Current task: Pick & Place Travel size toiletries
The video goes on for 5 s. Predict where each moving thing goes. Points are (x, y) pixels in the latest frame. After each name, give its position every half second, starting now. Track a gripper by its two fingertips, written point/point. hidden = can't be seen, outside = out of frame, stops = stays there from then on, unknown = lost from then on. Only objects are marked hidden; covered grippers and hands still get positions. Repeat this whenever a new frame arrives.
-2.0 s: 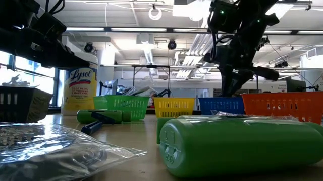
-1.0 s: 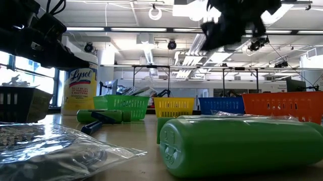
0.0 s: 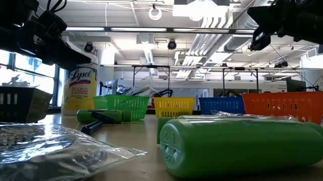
robot's left gripper: (91, 60)/(91, 60) (91, 59)/(91, 59) (91, 59)/(91, 59) (92, 57)/(92, 57) (92, 56)/(92, 56) (92, 56)/(92, 56) (91, 55)/(91, 55) (87, 45)/(87, 45) (76, 28)/(73, 27) (45, 76)/outside (23, 105)/outside
robot's right gripper: (248, 9)/(248, 9) (244, 28)/(243, 28) (243, 29)/(242, 29) (240, 36)/(240, 36) (244, 17)/(244, 17) (244, 19)/(244, 19) (248, 18)/(248, 19) (241, 24)/(241, 25) (242, 29)/(242, 29) stops

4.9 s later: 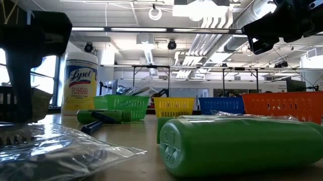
hairbrush in clear plastic bag: (53, 152) (52, 153) (51, 153) (60, 153) (70, 153) (50, 88) (106, 40) (147, 7) hidden hidden hidden
robot's left gripper: (36, 108)/outside outside (37, 100)/outside (53, 120)/outside (51, 133)/(51, 133) (60, 19)/(60, 19) outside outside outside outside outside
robot's right gripper: (242, 29)/(242, 29) (242, 29)/(242, 29) (242, 27)/(241, 28) (241, 26)/(241, 27) (241, 26)/(241, 27) (241, 25)/(241, 26) (233, 11)/(232, 12) (209, 8)/(201, 30) outside/(164, 21) outside outside

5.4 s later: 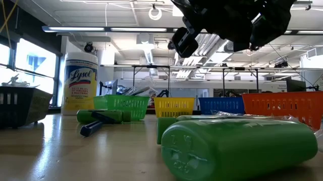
hairbrush in clear plastic bag: hidden hidden hidden hidden (231, 14) (264, 44) (284, 75) (287, 89) (285, 99) (284, 104) (284, 105)
robot's left gripper: outside (62, 27)/(62, 27) outside (79, 2)/(79, 2) (80, 41)/(80, 41) (80, 49)/(80, 49) (81, 46)/(81, 46) (81, 46)/(81, 46) (81, 47)/(81, 47) stops
robot's right gripper: outside outside outside outside (233, 12)/(232, 14) (281, 34)/(280, 36) (290, 70)/(288, 72) (292, 84)/(290, 85) (287, 88)/(278, 91) (281, 86)/(273, 89) (268, 86)/(261, 88)

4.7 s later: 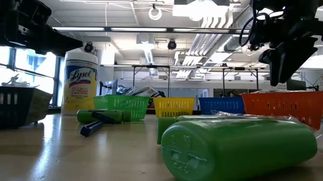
hairbrush in clear plastic bag: (284, 104) (284, 106) (284, 107) (288, 110) (282, 109) stops
robot's left gripper: (82, 49)/(82, 49) (82, 49)/(82, 49) (82, 49)/(82, 49) (82, 48)/(82, 48) (82, 48)/(82, 48) (82, 47)/(82, 47) (82, 45)/(82, 45) (83, 45)/(83, 45) (82, 48)/(82, 48) (82, 47)/(82, 47) (87, 40)/(86, 39)
robot's right gripper: (280, 84)/(273, 86) (277, 100)/(271, 100) (276, 100)/(275, 100) (283, 115)/(283, 115) (266, 81)/(266, 81) outside (263, 8)/(263, 8) (256, 25)/(256, 25) (253, 29)/(253, 29) stops

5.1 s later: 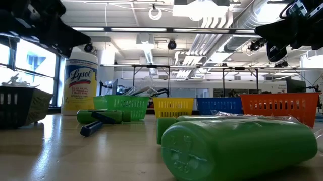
green travel bottle: (208, 130) (208, 130) (208, 130) (208, 130) (208, 130) (206, 128) (210, 127) (197, 102) (172, 61) (154, 34) (164, 60)
green bottle with embossed base: (238, 149) (238, 149) (238, 149) (238, 149) (238, 149) (241, 148) (246, 148) stops
robot's left gripper: (91, 40)/(91, 39) (131, 31)/(126, 22) (196, 65)/(197, 58) (217, 82)/(224, 72) (208, 102)/(212, 99) (198, 124)/(198, 128) (205, 127)/(200, 133) (196, 112)/(189, 118) (175, 16)/(173, 14) (148, 46)/(147, 46) (160, 62)/(155, 66)
robot's right gripper: (255, 30)/(255, 30) (255, 37)/(255, 37) stops

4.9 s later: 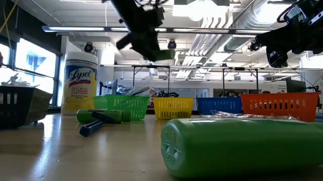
green travel bottle: (159, 55) (177, 78) (175, 97) (175, 111) stops
robot's left gripper: (158, 57)/(154, 61) (175, 76)/(168, 81) (174, 95)/(167, 99) (177, 99)/(163, 105) (171, 78)/(160, 84) (120, 8)/(119, 7) (103, 4)/(102, 4) (104, 38)/(104, 38) (101, 49)/(101, 49) (97, 49)/(97, 48) (96, 52)/(96, 52)
robot's right gripper: (256, 38)/(256, 38) (255, 39)/(255, 40) (255, 41)/(255, 41) (255, 41)/(255, 41) (255, 41)/(255, 41) (256, 41)/(256, 41) (256, 40)/(255, 40) (253, 42)/(252, 43) (250, 49)/(250, 49) (243, 35)/(243, 36) (214, 48)/(214, 48)

